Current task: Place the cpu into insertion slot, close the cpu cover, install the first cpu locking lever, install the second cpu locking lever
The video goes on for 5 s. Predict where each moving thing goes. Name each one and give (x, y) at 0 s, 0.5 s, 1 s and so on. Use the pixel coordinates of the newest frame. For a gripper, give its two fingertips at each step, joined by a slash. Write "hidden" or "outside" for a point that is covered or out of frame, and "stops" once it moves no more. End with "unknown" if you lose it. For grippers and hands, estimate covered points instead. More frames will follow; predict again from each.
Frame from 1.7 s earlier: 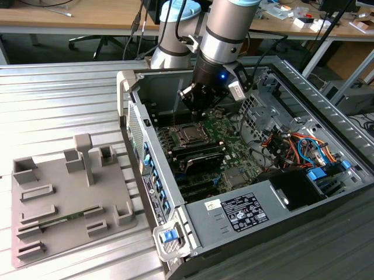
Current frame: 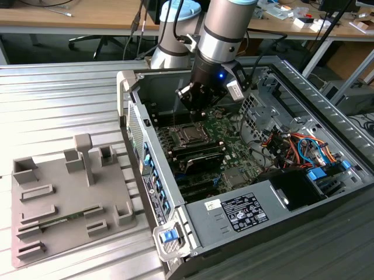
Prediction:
gripper: (195, 117)/(195, 117) (194, 117)/(194, 117) (193, 117)/(193, 117) (192, 118)/(192, 118) (191, 118)/(191, 118) (191, 118)/(191, 118) (190, 118)/(190, 118) stops

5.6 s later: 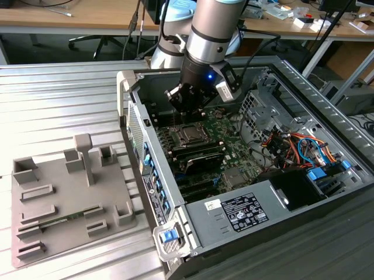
gripper: (187, 119)/(187, 119) (186, 119)/(186, 119) (186, 119)/(186, 119) (185, 119)/(185, 119) (185, 119)/(185, 119) (184, 119)/(184, 119) (183, 119)/(183, 119) (182, 120)/(182, 120) (181, 120)/(181, 120) stops

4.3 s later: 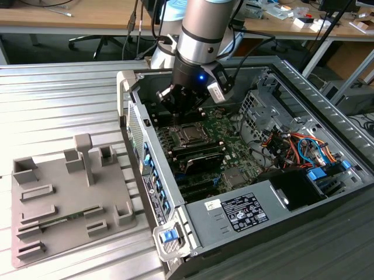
gripper: (180, 120)/(180, 120) (179, 120)/(179, 120) (178, 120)/(178, 120) (177, 121)/(176, 121) (176, 121)/(176, 121) (175, 120)/(175, 120) (175, 120)/(174, 120) stops

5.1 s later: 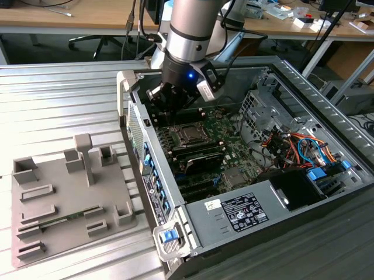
gripper: (172, 119)/(172, 119) (172, 119)/(172, 119) (172, 118)/(171, 118) (171, 118)/(171, 118) (171, 118)/(171, 118) (170, 116)/(170, 116) (170, 114)/(169, 115) (169, 113)/(169, 113) stops

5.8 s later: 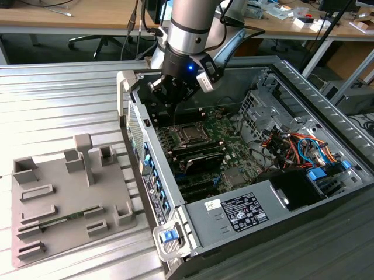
metal cpu locking lever: (174, 116) (174, 116) (174, 116) (175, 116) (175, 116) (176, 116) (176, 116) (178, 116) (184, 117) stops

